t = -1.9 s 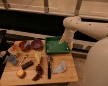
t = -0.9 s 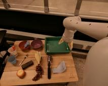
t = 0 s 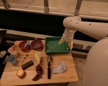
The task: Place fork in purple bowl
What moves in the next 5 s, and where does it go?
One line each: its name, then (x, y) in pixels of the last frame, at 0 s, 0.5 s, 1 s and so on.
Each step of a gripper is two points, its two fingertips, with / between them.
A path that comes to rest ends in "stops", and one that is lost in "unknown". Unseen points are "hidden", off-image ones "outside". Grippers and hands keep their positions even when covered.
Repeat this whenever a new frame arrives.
robot's right gripper: (61, 44)/(72, 49) (59, 44)/(71, 49) (45, 44)/(58, 46) (37, 47)/(50, 48) (36, 47)/(48, 47) (31, 48)/(43, 46) (29, 47)/(41, 45) (26, 47)/(37, 45) (25, 49)/(36, 47) (23, 51)/(34, 49) (20, 53)/(31, 50)

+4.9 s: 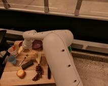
metal fork: (23, 60) (23, 60) (23, 60) (23, 61) (23, 61) (22, 61) (20, 64) (21, 62) (24, 57) (27, 51) (33, 39)
robot's right gripper: (21, 52)/(31, 50) (20, 52)/(31, 50) (22, 52)/(32, 50) (23, 53)/(33, 52) (20, 53)/(30, 53) (19, 54)/(28, 53) (22, 55)/(26, 55) (25, 55)/(25, 55) (26, 52)/(27, 52) (30, 45)/(31, 45) (35, 35)/(35, 35)

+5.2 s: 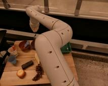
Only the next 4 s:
metal fork: (35, 35) (38, 35) (39, 41) (38, 43) (37, 44) stops
robot's right gripper: (36, 31)/(37, 31) (40, 30)/(41, 30) (42, 36)/(42, 36) (41, 40)/(43, 40) (39, 40)/(44, 41) (39, 40)/(44, 41) (39, 40)/(44, 41) (39, 40)/(44, 41) (40, 40)/(45, 41)

